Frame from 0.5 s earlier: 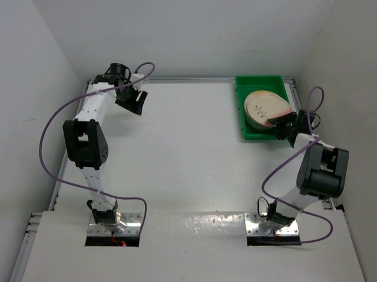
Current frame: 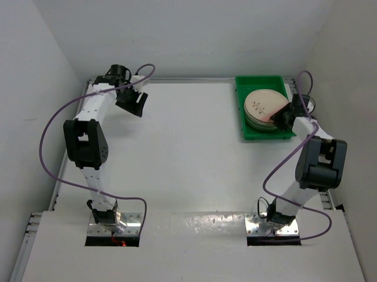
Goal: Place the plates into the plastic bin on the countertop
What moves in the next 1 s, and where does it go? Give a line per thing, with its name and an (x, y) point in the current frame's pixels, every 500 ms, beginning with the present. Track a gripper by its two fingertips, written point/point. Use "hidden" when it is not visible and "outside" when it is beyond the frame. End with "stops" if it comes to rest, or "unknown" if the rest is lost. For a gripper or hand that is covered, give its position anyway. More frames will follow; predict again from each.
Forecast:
robot's right gripper: (272, 119)/(275, 123) (271, 122)/(275, 126) (270, 139)/(287, 150)

